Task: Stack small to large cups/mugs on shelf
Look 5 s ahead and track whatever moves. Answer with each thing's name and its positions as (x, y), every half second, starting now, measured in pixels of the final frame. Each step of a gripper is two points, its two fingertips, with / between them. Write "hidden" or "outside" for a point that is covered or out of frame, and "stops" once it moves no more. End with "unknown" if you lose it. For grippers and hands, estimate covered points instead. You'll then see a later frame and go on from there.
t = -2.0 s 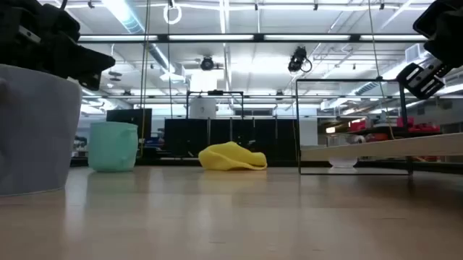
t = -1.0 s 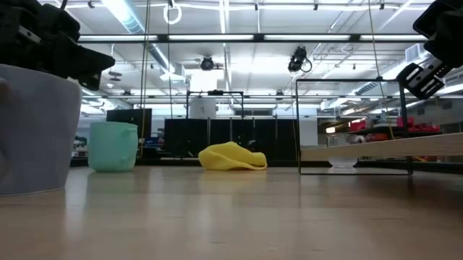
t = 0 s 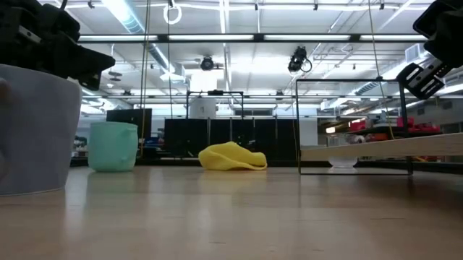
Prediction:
robot's left gripper: (113, 62)/(111, 60) (113, 62)/(112, 61) (115, 42)/(113, 40) outside (116, 10)/(115, 8) (120, 22)/(120, 20) (123, 30)/(123, 29) (124, 32)/(123, 31) (124, 34)/(124, 33) stops
robot's right gripper: (444, 17)/(441, 20) (432, 23)/(429, 25) (392, 18)/(390, 19) outside outside (363, 9)/(363, 9) (357, 45)/(358, 46) (351, 90)/(353, 90) (348, 117)/(355, 117) (345, 123)/(353, 121) (347, 132)/(355, 131)

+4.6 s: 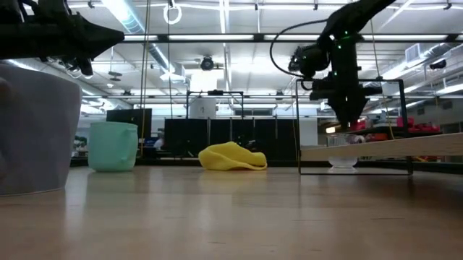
clear glass mug: (344, 152) (349, 152) (352, 152) (352, 152) (352, 152) (343, 118) (333, 76) (329, 34) (361, 9) (402, 44) (390, 79)
robot's right gripper: (346, 129)/(353, 127) (347, 131)/(355, 131) (354, 131)/(362, 130) (358, 141)/(366, 140) (360, 141)/(364, 140) (360, 138)/(360, 138) (339, 96)/(339, 96) (334, 24)/(334, 24) (373, 0)/(373, 0) (395, 50)/(395, 50) (376, 72)/(376, 73)

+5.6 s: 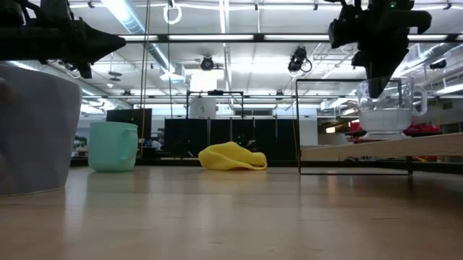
clear glass mug: (388, 108) (389, 115) stops
robot's left gripper: (126, 42)/(126, 41) (126, 43)/(126, 42) (126, 43)/(126, 42) (126, 43)/(126, 42) (127, 62)/(127, 61) (114, 75)/(115, 74) (120, 100)/(122, 99) (104, 120)/(109, 118) (107, 129)/(113, 127) (111, 133)/(115, 132) (110, 140)/(112, 139)
robot's right gripper: (374, 97)/(374, 97) (376, 104)/(376, 104) (375, 103)/(374, 104) (375, 102)/(372, 103) (355, 52)/(355, 57) (336, 34)/(337, 38) stops

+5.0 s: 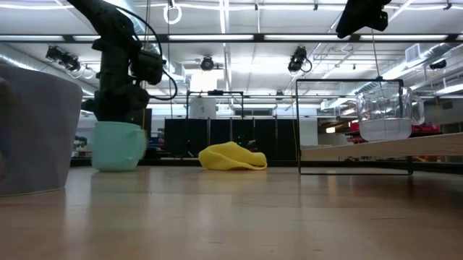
mint green mug: (119, 147) (151, 117) (197, 69) (237, 88) (271, 98) (268, 118) (266, 133) (265, 142) (267, 142) stops
robot's left gripper: (110, 140)/(112, 139) (125, 129)/(125, 129) (184, 74)/(184, 73) (218, 96)/(218, 96) (251, 95)/(251, 95) (242, 112)/(243, 112) (242, 130)/(242, 130) (244, 135)/(245, 134) (243, 138)/(249, 137) (243, 106)/(250, 100) (190, 66)/(191, 65)
robot's right gripper: (337, 33)/(339, 38) (337, 33)/(339, 38) (348, 18)/(349, 25) outside/(368, 5) outside outside outside/(406, 5) (407, 6)/(405, 12) (407, 6)/(405, 12) (384, 14)/(383, 19) (316, 21)/(317, 26)

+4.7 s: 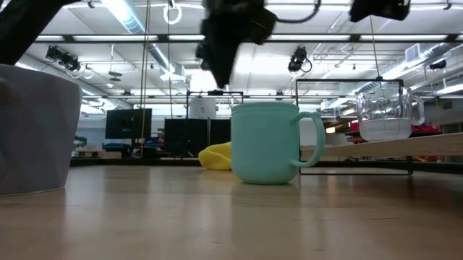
mint green mug: (270, 143) (270, 143) (270, 143) (270, 143) (270, 143) (270, 143) (271, 143) (282, 128) (316, 85) (385, 27) (438, 25)
robot's left gripper: (218, 87)/(222, 83) (157, 73)/(159, 74) (133, 103)/(133, 103) (130, 119)/(131, 119) (134, 119)/(135, 119) (137, 118)/(137, 118) (138, 118)/(139, 118) (138, 118)/(139, 118) (139, 118)/(139, 118) (142, 117)/(142, 117) (146, 116)/(147, 116)
robot's right gripper: (353, 17)/(353, 23) (307, 34)/(309, 38) (279, 70)/(280, 74) (275, 96)/(275, 99) (277, 100)/(278, 106) (277, 113)/(278, 118) (274, 121)/(275, 125) (274, 123)/(274, 123) (281, 62)/(281, 62) (343, 25)/(342, 25) outside

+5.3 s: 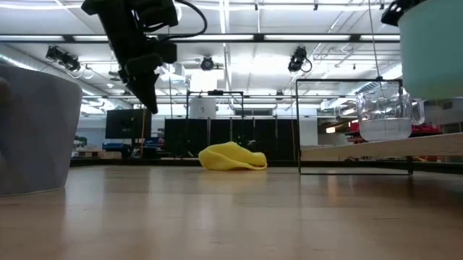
mint green mug: (451, 46) (458, 65) (459, 73) (461, 81) (460, 82) (457, 82) (453, 82) (452, 85) stops
robot's left gripper: (156, 113)/(157, 113) (160, 112)/(160, 112) (161, 111)/(162, 111) (163, 111)/(163, 111) (163, 111)/(163, 111) (163, 110)/(163, 110) (163, 110)/(164, 110) (163, 110)/(164, 110) (188, 95)/(188, 95) (198, 84)/(199, 83) (204, 78)/(204, 78)
robot's right gripper: (419, 38)/(418, 39) (423, 51)/(422, 51) (447, 52)/(446, 52) (425, 61)/(424, 61) (427, 60)/(422, 62) (427, 60)/(422, 62) (419, 61)/(412, 64) (408, 63)/(399, 67) (437, 31)/(433, 35) outside outside

